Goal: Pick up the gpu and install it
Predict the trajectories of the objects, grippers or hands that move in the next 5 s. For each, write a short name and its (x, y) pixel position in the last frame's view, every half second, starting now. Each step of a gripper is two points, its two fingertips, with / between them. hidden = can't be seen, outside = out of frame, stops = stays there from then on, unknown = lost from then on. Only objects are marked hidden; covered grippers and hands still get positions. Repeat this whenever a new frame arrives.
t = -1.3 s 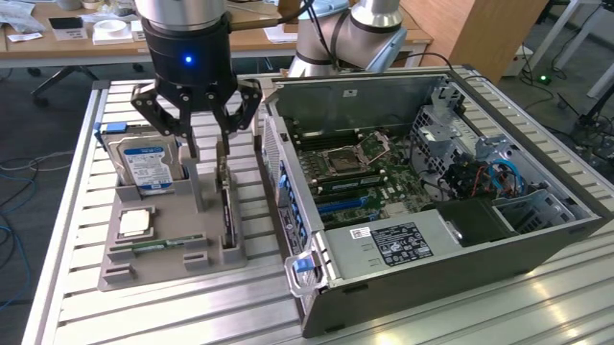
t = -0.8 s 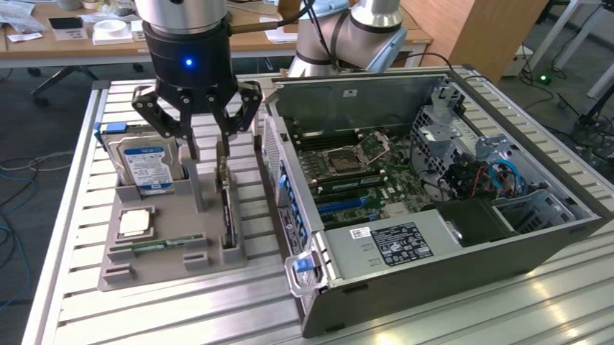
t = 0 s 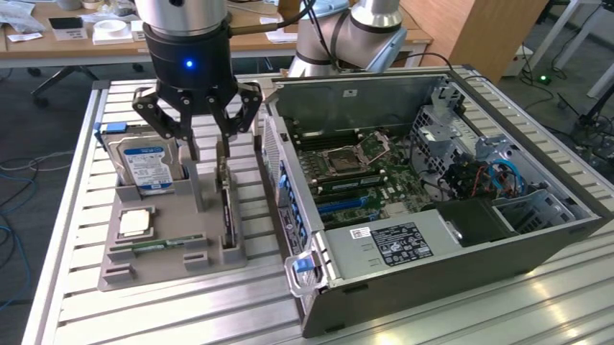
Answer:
gripper: (226, 155)/(197, 157) (226, 156)/(197, 158) (226, 158)/(197, 160) (226, 159)/(198, 161) (226, 159)/(198, 162) (226, 161)/(198, 163) (227, 162)/(198, 165) (227, 164)/(198, 166) stops

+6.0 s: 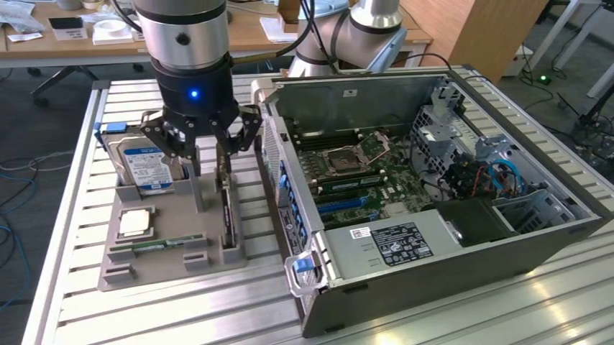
gripper: (227, 170)/(200, 173) (227, 170)/(200, 173) (228, 171)/(200, 174) (228, 172)/(200, 175) (228, 174)/(201, 176) (228, 175)/(201, 178) (228, 177)/(201, 180) (228, 179)/(202, 182) stops

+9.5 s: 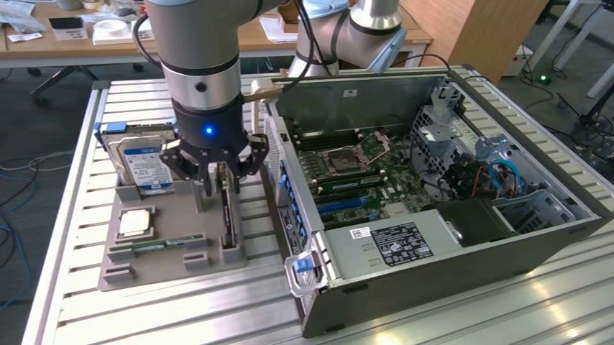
gripper: (236, 190)/(211, 192) (237, 191)/(211, 193) (237, 191)/(211, 193) (237, 192)/(211, 194) (237, 195)/(212, 197) (237, 197)/(212, 199) (237, 198)/(213, 200) (238, 201)/(213, 203) stops

